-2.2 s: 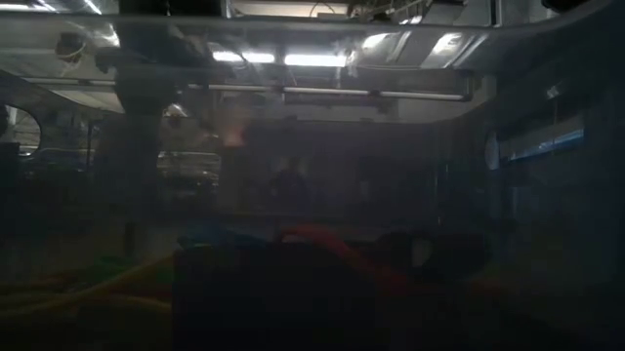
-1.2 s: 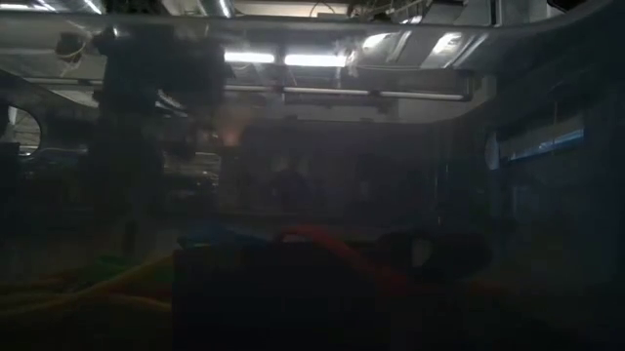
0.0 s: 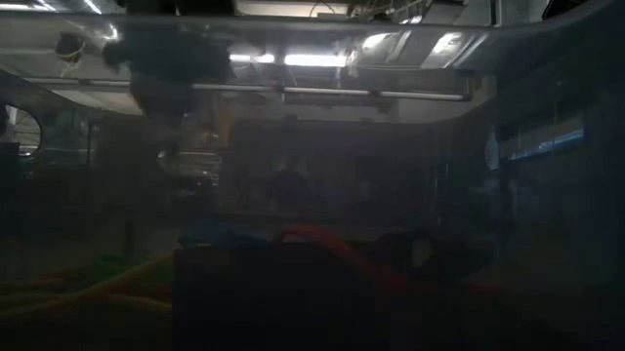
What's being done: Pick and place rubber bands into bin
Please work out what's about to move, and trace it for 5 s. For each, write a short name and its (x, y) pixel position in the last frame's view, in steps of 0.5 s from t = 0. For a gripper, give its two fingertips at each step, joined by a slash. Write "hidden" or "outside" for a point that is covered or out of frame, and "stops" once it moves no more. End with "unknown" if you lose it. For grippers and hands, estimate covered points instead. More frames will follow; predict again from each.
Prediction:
yellow rubber band: (176, 180) hidden hidden hidden (181, 122) (198, 178) (216, 234) (228, 247) stops
robot's left gripper: (175, 153)/(175, 153) (219, 70)/(219, 69) outside outside outside (272, 26)/(272, 26) (301, 152)/(299, 151) (289, 131)/(275, 119) (300, 19)/(300, 19) (314, 44)/(314, 44) (310, 101)/(310, 101)
robot's right gripper: (522, 82)/(521, 83) (522, 82)/(522, 83) (523, 83)/(522, 84) (534, 92)/(534, 93) (534, 92)/(534, 92) (534, 92)/(534, 92) (534, 92)/(534, 92) (534, 92)/(534, 92) (534, 92)/(534, 92) (532, 89)/(532, 90) (519, 81)/(519, 81)

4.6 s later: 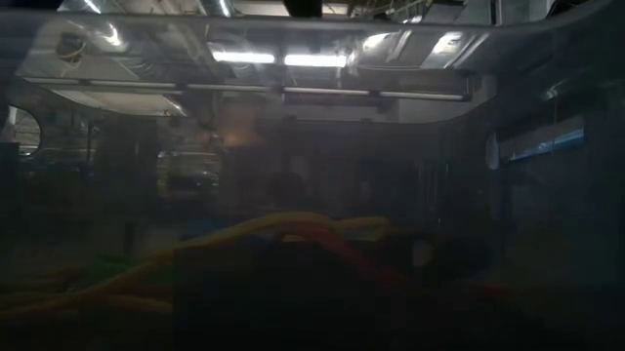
robot's left gripper: (315, 52)/(315, 52) (297, 120)/(297, 120) (239, 150)/(239, 150) (213, 146)/(213, 146) (208, 158)/(208, 158) (207, 158)/(207, 158) (208, 158)/(208, 158) (208, 157)/(208, 157) (215, 152)/(215, 152) (218, 149)/(218, 149) (215, 138)/(215, 138)
robot's right gripper: (532, 88)/(531, 89) (517, 79)/(517, 80) (468, 79)/(468, 79) (422, 106)/(423, 106) (452, 172)/(454, 172) (477, 215)/(486, 212) (480, 233)/(488, 231) (479, 230)/(482, 229) (485, 222)/(485, 222) (484, 163)/(484, 163) (463, 109)/(463, 109)

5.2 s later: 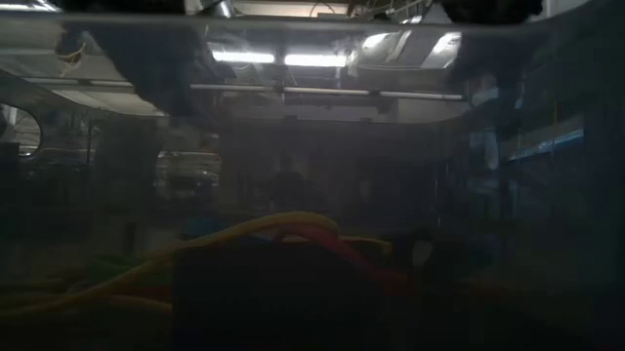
green rubber band: (469, 122) (395, 20) (369, 5) (367, 5) (365, 5) (281, 115) (298, 155) (314, 195) (320, 214) stops
robot's left gripper: (203, 126)/(203, 126) (183, 106)/(183, 106) (176, 95)/(176, 95) (171, 91)/(171, 91) (168, 89)/(168, 89) (167, 90)/(167, 90) (159, 102)/(159, 102) (159, 102)/(159, 102) (159, 102)/(159, 102) (158, 100)/(158, 100) (160, 82)/(160, 82)
robot's right gripper: (446, 85)/(446, 85) (373, 19)/(373, 19) outside outside outside (262, 72)/(262, 72) (289, 111)/(301, 136) (398, 97)/(394, 115) (353, 82)/(353, 82) (324, 136)/(324, 136) (411, 121)/(411, 121)

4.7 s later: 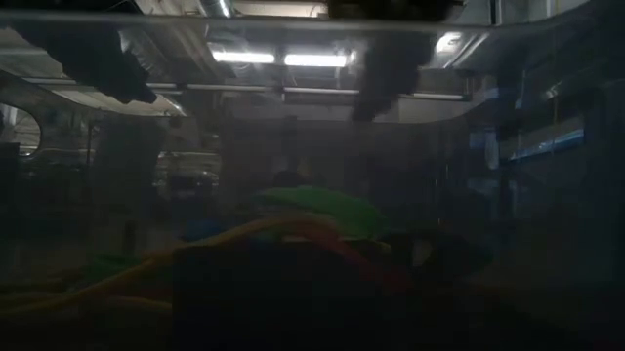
green rubber band: hidden hidden hidden hidden hidden hidden hidden hidden hidden (175, 116) (231, 49)
robot's left gripper: (154, 99)/(154, 99) (158, 87)/(158, 87) (115, 135)/(115, 135) (94, 169)/(98, 168) (83, 201)/(87, 203) (72, 221)/(75, 223) (68, 225)/(68, 225) (98, 178)/(98, 178) (129, 144)/(129, 144) (175, 95)/(175, 95) (246, 42)/(246, 42)
robot's right gripper: (355, 130)/(355, 130) (447, 128)/(447, 128) (495, 115)/(495, 115) (510, 121)/(510, 121) (512, 123)/(512, 123) (512, 124)/(512, 124) (514, 127)/(514, 127) stops

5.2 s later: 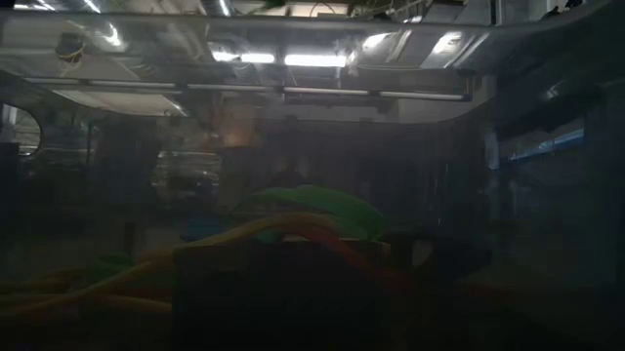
green rubber band: (256, 20) hidden (228, 6) (143, 165) (129, 223) (132, 232) stops
robot's left gripper: (279, 7)/(279, 7) outside outside (192, 157)/(192, 157) (190, 195)/(190, 193) (199, 95)/(202, 69) (312, 55)/(313, 54) (295, 61)/(295, 61) (215, 103)/(215, 103) (184, 120)/(184, 120) (186, 125)/(186, 125)
robot's right gripper: (516, 131)/(515, 132) (518, 133)/(517, 134) (519, 134)/(517, 135) (520, 134)/(518, 135) (520, 134)/(519, 135) (520, 134)/(519, 135) (520, 133)/(518, 134) (488, 80)/(487, 82) (447, 91)/(446, 91) (471, 129)/(471, 129) (594, 168)/(599, 167)

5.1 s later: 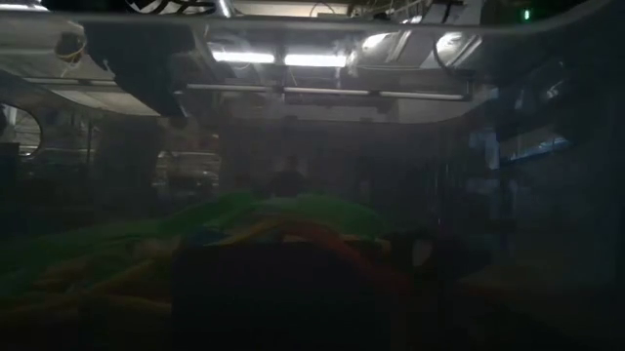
red rubber band: hidden hidden hidden hidden hidden (478, 88) (355, 12) (149, 27) (98, 136) (152, 216) (137, 244)
robot's left gripper: (186, 125)/(186, 125) (188, 123)/(188, 123) (195, 118)/(195, 118) (195, 118)/(195, 118) (195, 118)/(195, 118) (194, 118)/(194, 118) (189, 122)/(189, 122) (173, 133)/(173, 133) stops
robot's right gripper: (601, 183)/(609, 181) (585, 248)/(603, 247) (592, 254)/(600, 254) (588, 237)/(588, 237) (511, 133)/(511, 133) (453, 43)/(453, 43) outside outside outside (188, 163)/(191, 164) (207, 169)/(256, 188)

